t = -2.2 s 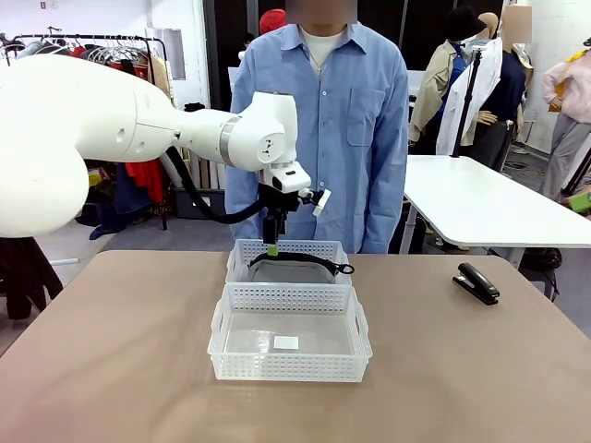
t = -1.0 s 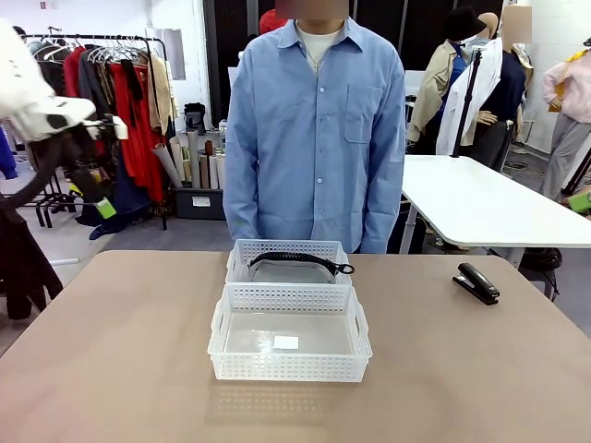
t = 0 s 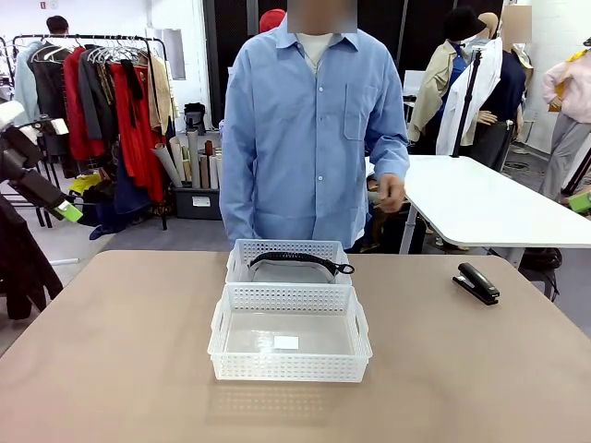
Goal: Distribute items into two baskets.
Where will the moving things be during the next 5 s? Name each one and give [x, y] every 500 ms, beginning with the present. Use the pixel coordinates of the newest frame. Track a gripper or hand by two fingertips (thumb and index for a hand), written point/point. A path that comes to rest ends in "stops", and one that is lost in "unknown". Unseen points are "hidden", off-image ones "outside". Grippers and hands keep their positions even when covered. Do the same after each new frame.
hand on the right: [381, 198]/[384, 209] [423, 218]/[452, 228] [422, 229]/[453, 239] [421, 233]/[453, 244] [423, 232]/[454, 244] [425, 232]/[456, 244] [426, 233]/[457, 246] stops
robot's left gripper: [75, 219]/[63, 216] [76, 216]/[64, 213] [79, 213]/[66, 210] [79, 213]/[66, 210] [79, 213]/[66, 210] [79, 212]/[66, 210] [79, 212]/[66, 210] [86, 206]/[74, 208] [83, 193]/[70, 201] [85, 185]/[72, 195] [85, 186]/[72, 195]
robot's right gripper: [586, 216]/[568, 206] [586, 216]/[568, 206] [586, 216]/[568, 206] [586, 216]/[568, 206] [586, 216]/[568, 206] [581, 219]/[562, 209] [561, 216]/[541, 208] [534, 220]/[512, 218] [519, 227]/[493, 229] [511, 243]/[485, 248] [503, 250]/[478, 257]

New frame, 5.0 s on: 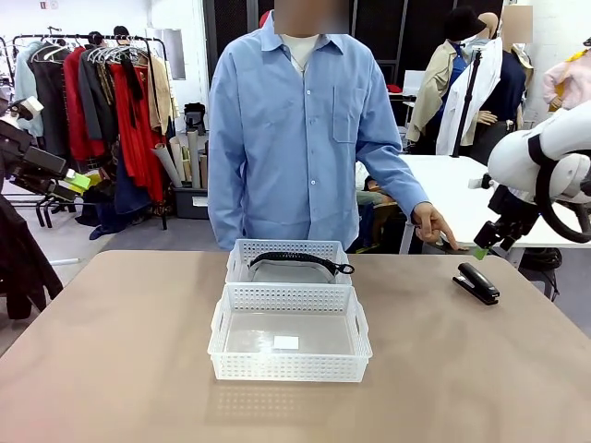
black stapler: [477, 283] [477, 283] [477, 283] [477, 283] [477, 283] [477, 284] [479, 282] [485, 270] [494, 243] [502, 200] [501, 189]
hand on the right: [425, 236]/[457, 250] [426, 237]/[457, 252] [426, 237]/[457, 252] [427, 237]/[458, 253] [427, 237]/[459, 253] [427, 237]/[459, 253] [425, 235]/[455, 251] [404, 235]/[427, 245] [353, 247]/[360, 253] outside outside
robot's right gripper: [503, 250]/[478, 257] [496, 254]/[472, 262] [492, 265]/[468, 273] [488, 274]/[465, 281] [485, 278]/[465, 284] [478, 283]/[469, 286] [478, 283]/[470, 285] [472, 278]/[472, 278] [482, 258]/[482, 258] [486, 216]/[486, 216] [485, 208]/[485, 208]

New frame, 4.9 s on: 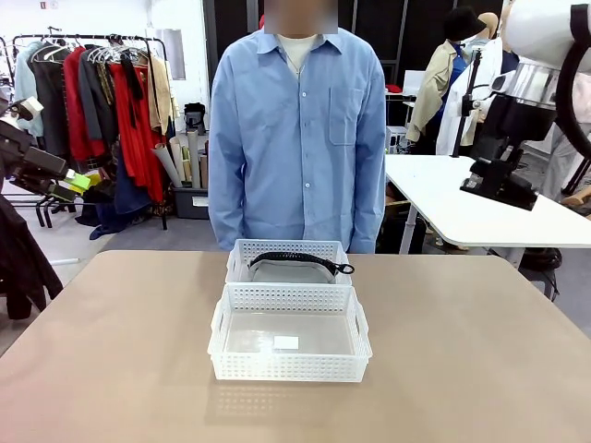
black stapler: [500, 186] [506, 196] [505, 196] [504, 195] [504, 195] [503, 196] [487, 203] [444, 221] [401, 240] [361, 261] [332, 281]
hand on the left: outside outside outside [307, 225]/[295, 245] [303, 244]/[279, 270] [299, 246]/[278, 273] [295, 243]/[276, 270] [294, 241]/[274, 268] stops
robot's right gripper: [485, 205]/[485, 205] [490, 218]/[490, 218] [489, 216]/[489, 216] [489, 216]/[489, 216] [489, 216]/[489, 216] [489, 216]/[489, 216] [470, 225]/[470, 225] [425, 243]/[425, 243] [390, 260]/[390, 260] [351, 282]/[351, 282] [323, 301]/[323, 301]

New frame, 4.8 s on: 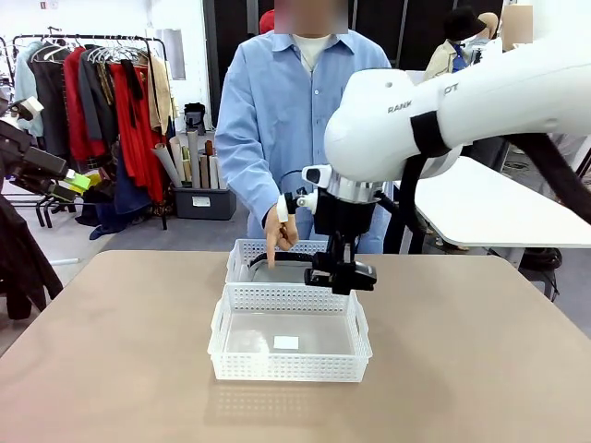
black stapler: [341, 273] [319, 292] [306, 303] [305, 316] [304, 329] [304, 342] stops
hand on the left: [293, 243]/[272, 268] [291, 245]/[271, 269] [291, 246]/[271, 271] [294, 239]/[277, 261] [298, 232]/[283, 252] [301, 224]/[289, 242] outside outside outside outside outside
robot's right gripper: [333, 293]/[333, 293] [311, 310]/[311, 310] [298, 322]/[298, 322] [300, 335]/[300, 335] [299, 352]/[299, 352] [298, 357]/[299, 360] [299, 346]/[301, 360] [299, 308]/[304, 331] [302, 301]/[309, 324] stops

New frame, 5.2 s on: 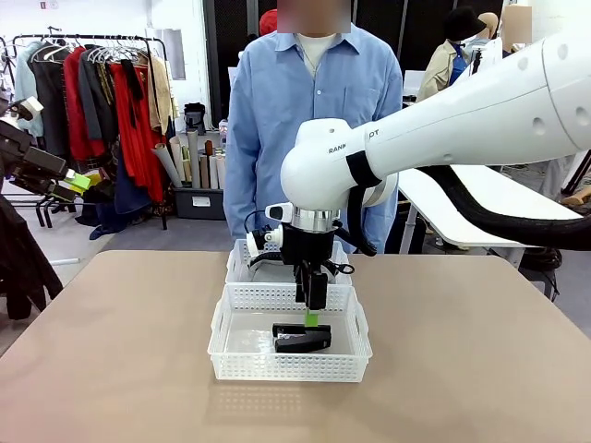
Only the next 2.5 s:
robot's right gripper: [302, 302]/[309, 325] [322, 274]/[321, 293] [389, 230]/[376, 234] [469, 210]/[451, 201] [529, 209]/[515, 198] [556, 215]/[544, 206]

